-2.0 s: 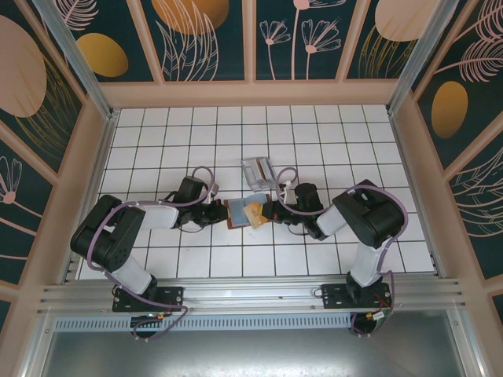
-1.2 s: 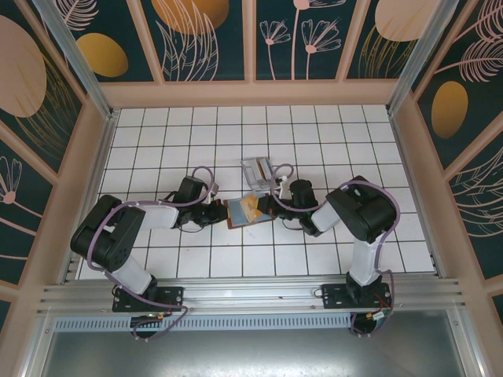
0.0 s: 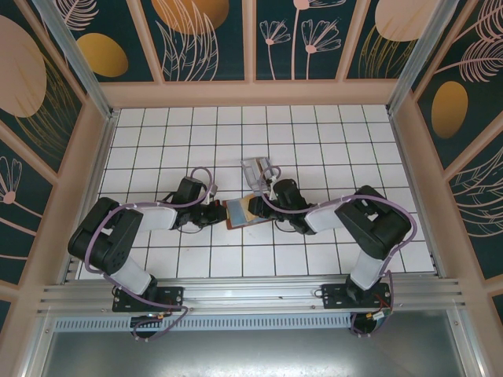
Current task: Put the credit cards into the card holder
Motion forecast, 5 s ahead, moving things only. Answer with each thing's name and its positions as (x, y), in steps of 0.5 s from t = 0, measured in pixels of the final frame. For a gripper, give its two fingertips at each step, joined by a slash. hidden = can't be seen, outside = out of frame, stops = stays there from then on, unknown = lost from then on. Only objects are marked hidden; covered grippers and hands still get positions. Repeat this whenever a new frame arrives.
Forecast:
gold credit card: (248, 208) (247, 208) (247, 209) (246, 211) (242, 212) (237, 214) (237, 214) (237, 214) (238, 214) (240, 214) (243, 214)
robot's right gripper: (249, 204)/(255, 205) (251, 206)/(252, 207) (247, 207)/(250, 208) (252, 207)/(257, 208) (249, 211)/(249, 211) (243, 210)/(245, 210) (257, 210)/(267, 210) (256, 214)/(264, 214) (244, 214)/(248, 214) (239, 212)/(246, 213) (247, 189)/(253, 190)

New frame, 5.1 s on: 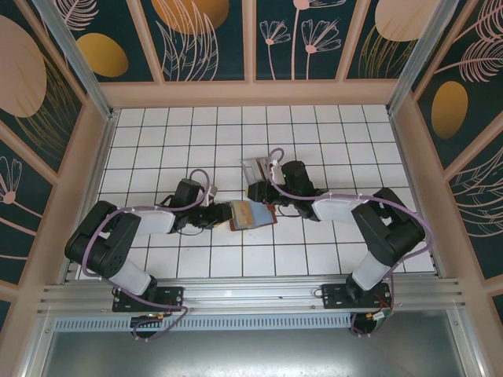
gold credit card: (244, 214) (243, 214) (241, 214) (239, 214) (235, 215) (231, 217) hidden hidden hidden hidden hidden
robot's left gripper: (227, 219)/(234, 216) (227, 219)/(233, 215) (226, 217)/(234, 213) (226, 217)/(234, 213) (229, 209)/(238, 203) (231, 209)/(233, 208) stops
robot's right gripper: (246, 192)/(252, 192) (257, 198)/(267, 199) (261, 212)/(270, 214) (253, 215)/(260, 215) (235, 223)/(242, 221) (231, 223)/(236, 222) (244, 206)/(251, 204) (252, 160)/(265, 158) (253, 172)/(269, 167) (256, 165)/(271, 159) (249, 170)/(265, 164)

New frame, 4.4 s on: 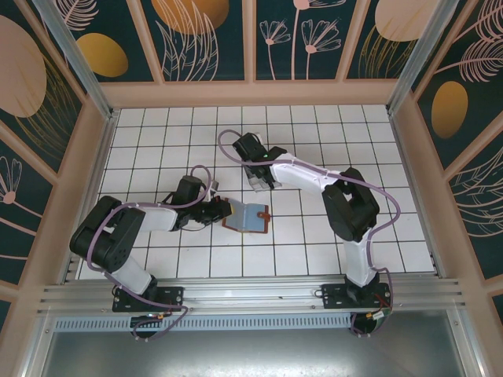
blue credit card: hidden hidden hidden hidden hidden hidden hidden (263, 189) (257, 215) (252, 220) (249, 220)
clear plastic card tray: (262, 174) (262, 173) (263, 173) (267, 172) (274, 172) (279, 172) stops
robot's right gripper: (255, 165)/(270, 160) (248, 171)/(265, 164) (256, 167)/(273, 161) (261, 167)/(278, 161) (270, 163)/(284, 158) (276, 162)/(280, 161) (275, 165)/(275, 165) (271, 182)/(272, 182) (256, 214)/(256, 214) stops

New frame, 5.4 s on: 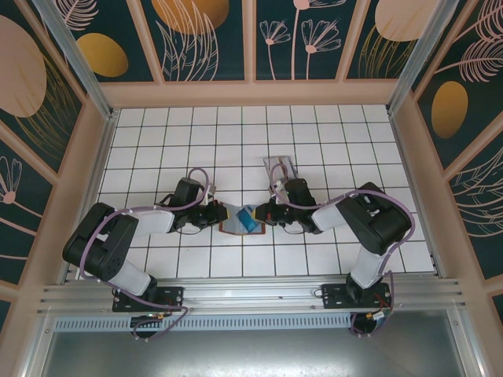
robot's right gripper: (252, 215)/(252, 215) (247, 216)/(247, 216) (244, 216)/(247, 217) (249, 219)/(249, 220) (248, 222)/(248, 222) (248, 222)/(248, 222) (247, 220)/(247, 220) (246, 218)/(246, 218) (245, 219)/(245, 219) (240, 217)/(240, 217) (237, 217)/(237, 218)

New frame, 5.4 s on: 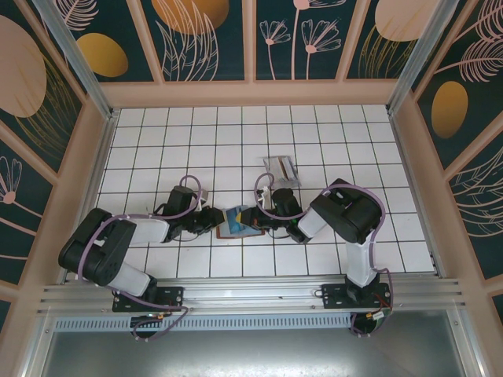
blue credit card: (236, 220) (239, 220) (242, 220) (244, 220) (241, 221) (239, 221) (237, 221) (238, 220) (245, 220) (250, 220) (255, 218)
brown card holder with clear sleeves: (240, 222) (241, 222) (243, 222) (244, 222) (243, 223) (242, 224) (241, 223) (242, 223) (244, 223) (246, 223) (250, 221)
robot's left gripper: (223, 221)/(226, 219) (226, 220)/(227, 219) (228, 219)/(229, 218) (228, 219)/(229, 218) (228, 220)/(230, 218) (228, 220)/(230, 218) (229, 218)/(233, 214) (231, 217)/(232, 216) (233, 218)/(234, 217) stops
robot's right gripper: (237, 219)/(237, 219) (236, 218)/(237, 218) (236, 216)/(240, 219) (240, 216)/(246, 219) (242, 221)/(242, 221) (238, 223)/(238, 223) (237, 222)/(237, 222) (237, 221)/(238, 221) (241, 219)/(245, 221) (243, 219)/(246, 222) (246, 215)/(253, 219)

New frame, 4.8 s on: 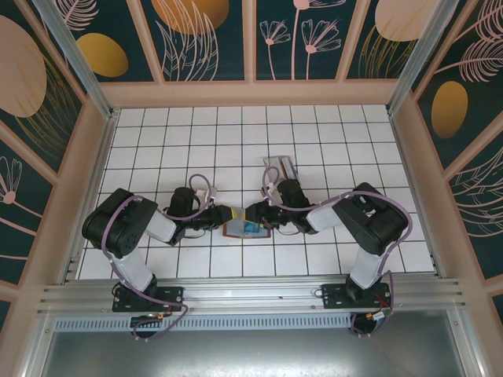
blue credit card: (251, 220) (261, 216) (264, 216) (266, 216) (268, 218) (271, 219) (270, 219) (268, 219) (267, 219) (264, 219) (260, 220)
brown card holder with clear sleeves: (247, 222) (255, 219) (259, 219) (261, 219) stops
robot's right gripper: (243, 217)/(249, 220) (251, 214)/(261, 217) (258, 216)/(267, 218) (266, 213)/(270, 214) (271, 217)/(271, 217) (275, 218)/(275, 218) (274, 220)/(275, 220) (273, 218)/(273, 218) (271, 219)/(271, 219) (270, 219)/(270, 219) (265, 220)/(265, 220)

